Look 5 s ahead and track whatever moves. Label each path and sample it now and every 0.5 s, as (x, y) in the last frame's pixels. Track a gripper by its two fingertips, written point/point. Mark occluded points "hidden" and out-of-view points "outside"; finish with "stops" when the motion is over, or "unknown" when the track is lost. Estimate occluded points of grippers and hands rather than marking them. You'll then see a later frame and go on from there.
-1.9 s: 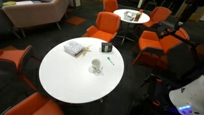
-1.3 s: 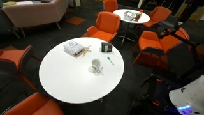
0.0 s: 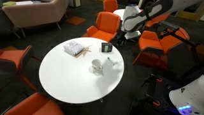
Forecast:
green pen: (111, 61) (111, 61) (111, 61) (111, 61) (110, 60) (109, 57) (107, 54) (107, 52) (105, 50) hidden hidden
gripper: (125, 44)/(118, 46) (120, 49)/(114, 52) (115, 54)/(111, 56) (113, 57)/(109, 58) (111, 58)/(108, 60) (109, 59)/(109, 59) (106, 53)/(106, 53) (104, 49)/(104, 50) (102, 45)/(102, 45) (99, 43)/(98, 43) (104, 42)/(103, 43)

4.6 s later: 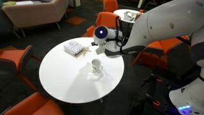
green pen: hidden hidden hidden hidden hidden (96, 60) (95, 62) (95, 63) (94, 64) hidden hidden
gripper: (99, 43)/(98, 43) (106, 42)/(105, 42) (108, 41)/(107, 41) (105, 41)/(104, 41) (100, 44)/(99, 44) (98, 51)/(97, 51) (93, 55)/(92, 55) (92, 57)/(91, 57) (93, 57)/(87, 57) (92, 51)/(83, 52) (90, 46)/(81, 47)

